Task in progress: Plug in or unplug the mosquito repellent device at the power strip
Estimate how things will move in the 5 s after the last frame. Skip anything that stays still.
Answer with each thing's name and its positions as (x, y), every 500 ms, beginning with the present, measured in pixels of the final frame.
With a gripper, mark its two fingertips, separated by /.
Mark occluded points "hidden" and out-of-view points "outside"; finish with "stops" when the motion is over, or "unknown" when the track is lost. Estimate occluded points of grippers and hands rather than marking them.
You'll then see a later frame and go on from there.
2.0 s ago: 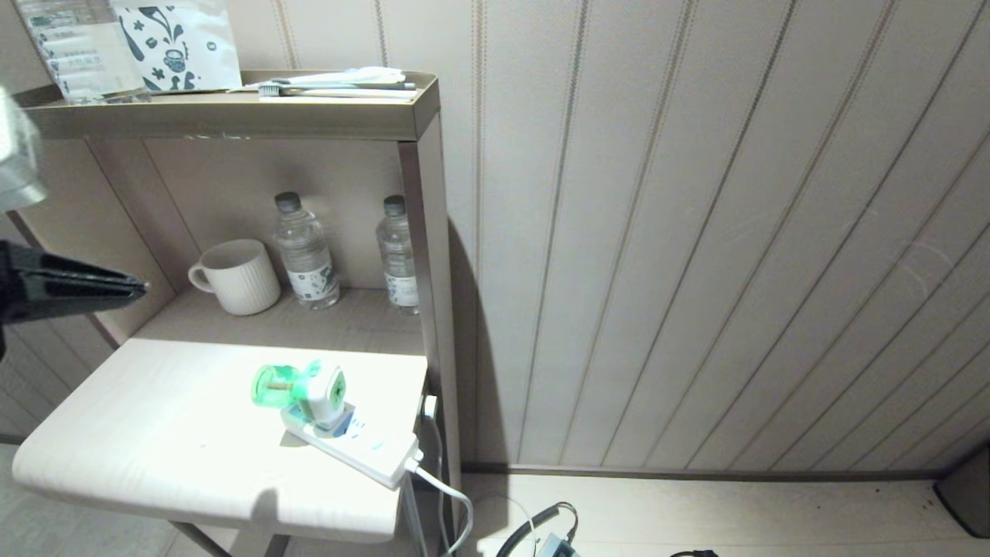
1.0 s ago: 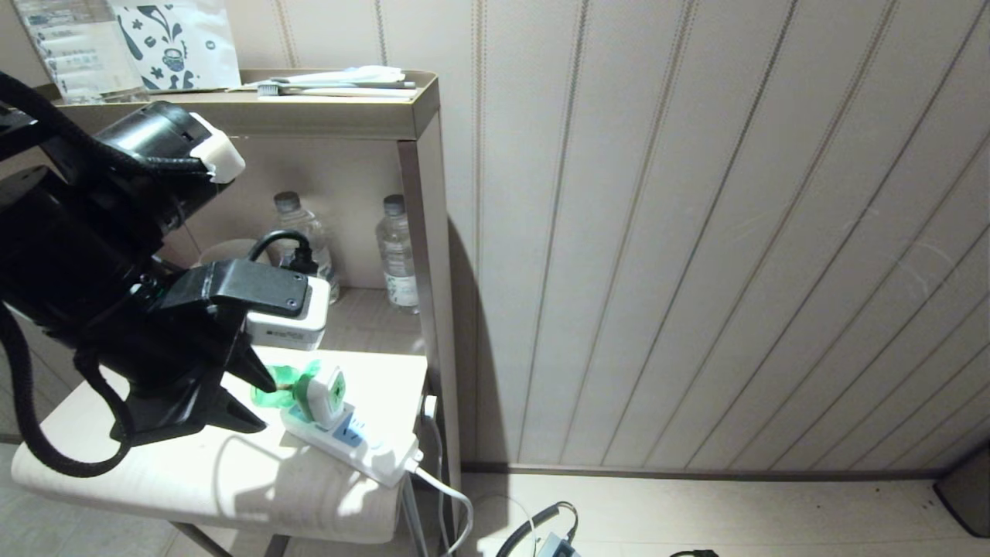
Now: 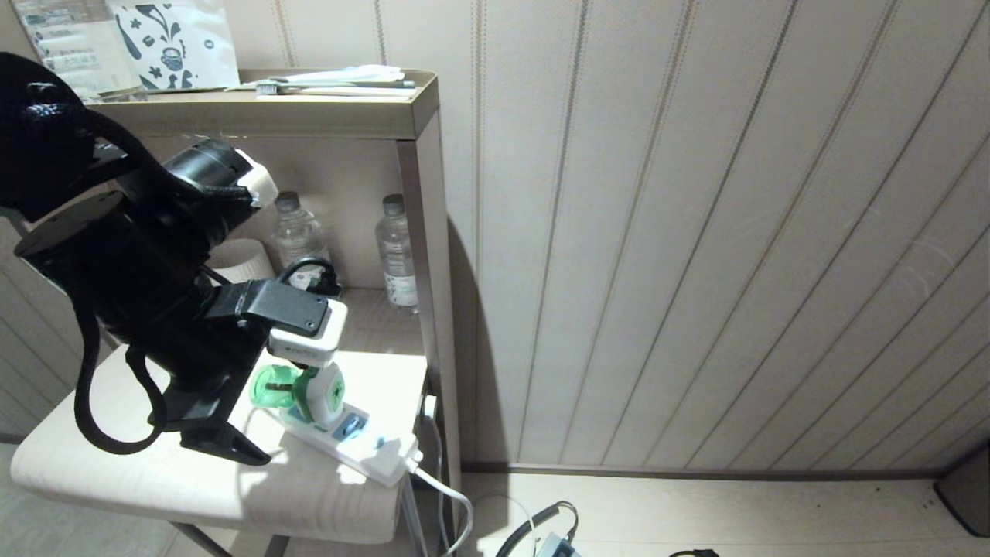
left gripper: (268, 460)/(303, 368) (305, 431)/(325, 348) (314, 432)/(336, 350) (320, 438)/(345, 356) (319, 440)/(344, 362) (323, 424)/(337, 373) (320, 426)/(334, 374) (317, 427)/(331, 375) stops

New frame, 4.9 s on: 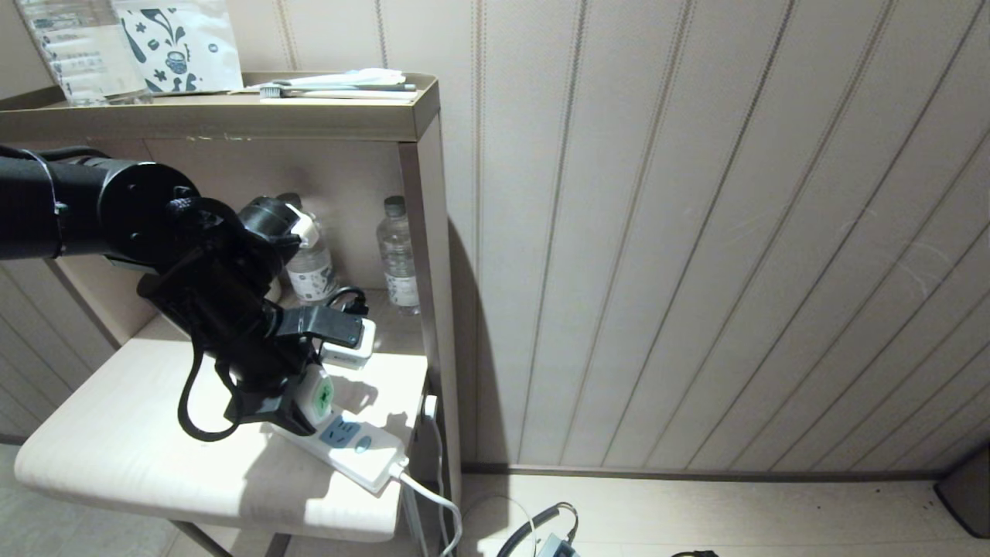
green and white mosquito repellent device: (292, 390) (292, 390) (292, 390) (291, 392) (291, 394) (303, 388) (298, 375) (288, 364) (294, 365) (298, 363) (302, 362)
white power strip: (340, 442) (340, 442) (340, 442) (339, 444) (340, 446) (355, 440) (354, 423) (345, 406) (349, 409) stops
left gripper: (312, 432)/(325, 379) (312, 432)/(325, 379) (312, 433)/(325, 379) (311, 435)/(324, 381) (312, 437)/(325, 383) (326, 431)/(336, 377) (326, 417)/(331, 365) (320, 402)/(321, 351) (325, 400)/(326, 351) (331, 398)/(329, 349) (336, 396)/(333, 348)
right gripper: outside (715, 241)/(718, 234) (588, 303)/(590, 296) (483, 344)/(484, 337) (443, 349)/(444, 343) (453, 356)/(455, 349) (441, 363)/(443, 357) (416, 379)/(417, 374) (398, 402)/(399, 397) (388, 410)/(389, 406) (379, 419)/(381, 414)

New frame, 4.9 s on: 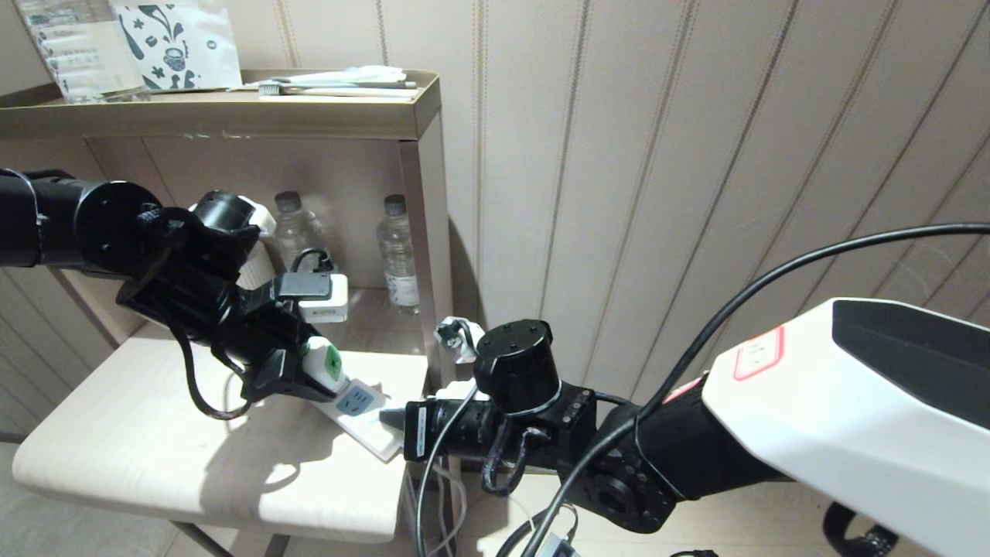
green and white mosquito repellent device: (302, 362) (302, 360) (298, 350) (294, 339) (291, 340) (292, 348) (293, 350) (294, 354) (293, 355) (286, 364) (286, 371)
white power strip: (353, 410) (352, 406) (348, 395) (345, 384) (342, 386) (343, 393) (344, 397) (345, 401) (344, 403) (337, 406) (328, 410)
left gripper: (336, 396)/(333, 348) (338, 394)/(333, 346) (334, 384)/(329, 336) (331, 373)/(325, 325) (326, 373)/(322, 326) (326, 380)/(322, 334) (328, 383)/(323, 336) (329, 388)/(324, 340) (328, 389)/(324, 341) (322, 398)/(317, 350) (322, 405)/(317, 357)

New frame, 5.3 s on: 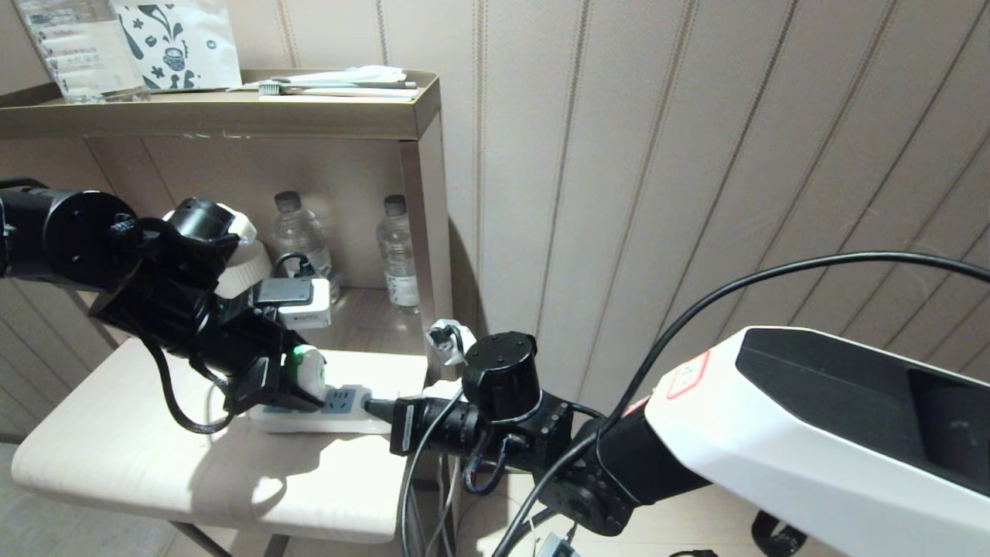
green and white mosquito repellent device: (286, 371) (286, 367) (289, 368) (280, 352) (259, 341) (229, 358) (204, 383) (179, 409) (159, 430) (167, 426) (163, 439)
left gripper: (322, 405)/(317, 357) (325, 401)/(319, 353) (328, 404)/(322, 354) (319, 387)/(311, 338) (300, 374)/(291, 325) (274, 386)/(258, 340) (255, 402)/(236, 359) (236, 418)/(213, 377) (221, 430)/(194, 391) (227, 424)/(200, 386) (225, 437)/(198, 400)
right gripper: (365, 407)/(367, 402) (362, 405)/(363, 401) (359, 407)/(360, 402) (363, 403)/(365, 399) (401, 389)/(402, 385) (411, 353)/(413, 348) outside outside outside outside outside

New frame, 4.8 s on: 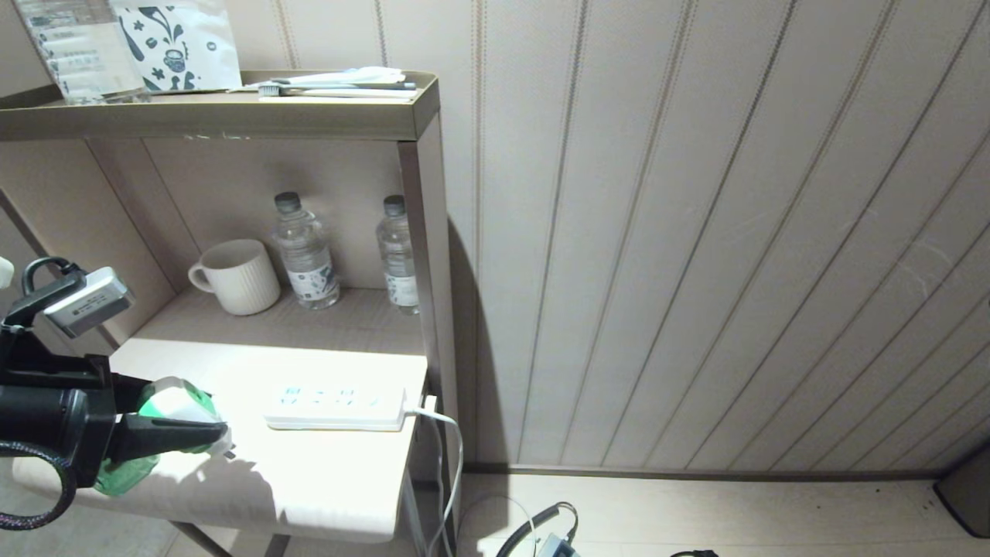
green and white mosquito repellent device: (166, 430) (158, 453) (149, 461) (126, 447) (95, 417) (78, 371) (102, 346) (140, 356) (160, 364) (162, 360) (140, 366)
left gripper: (227, 429)/(201, 391) (220, 450)/(192, 412) (212, 457)/(182, 419) (188, 434)/(155, 408) (154, 393)/(116, 386) (128, 338)/(89, 347) (138, 314)/(99, 326) (169, 324)/(131, 335) (187, 333)/(149, 343) (196, 323)/(138, 336) (185, 297)/(104, 314)

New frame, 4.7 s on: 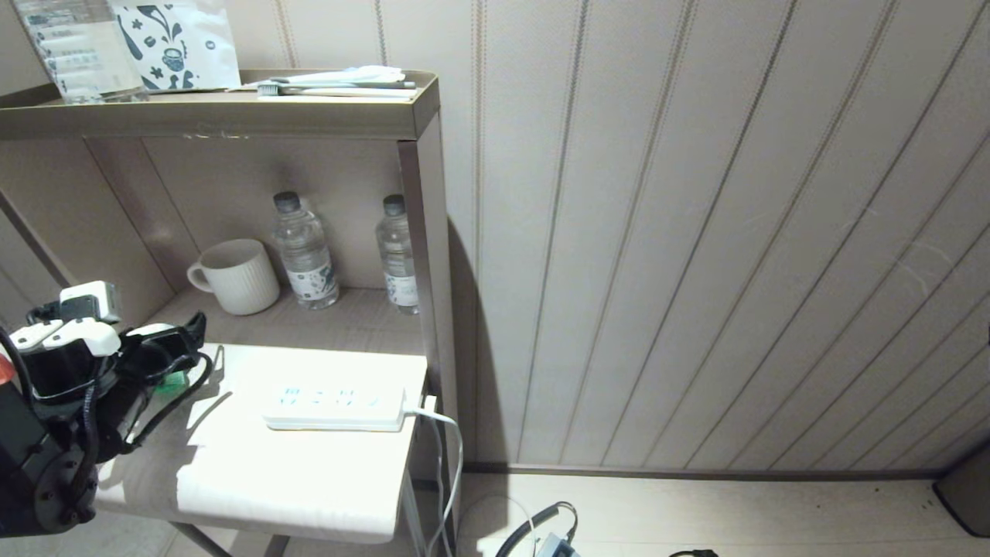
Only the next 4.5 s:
green and white mosquito repellent device: (162, 357) (121, 373) (112, 376) stops
left gripper: (201, 316)/(128, 331) (171, 281)/(83, 299) (122, 307)/(45, 328) (67, 348)/(7, 372) outside outside outside outside outside outside

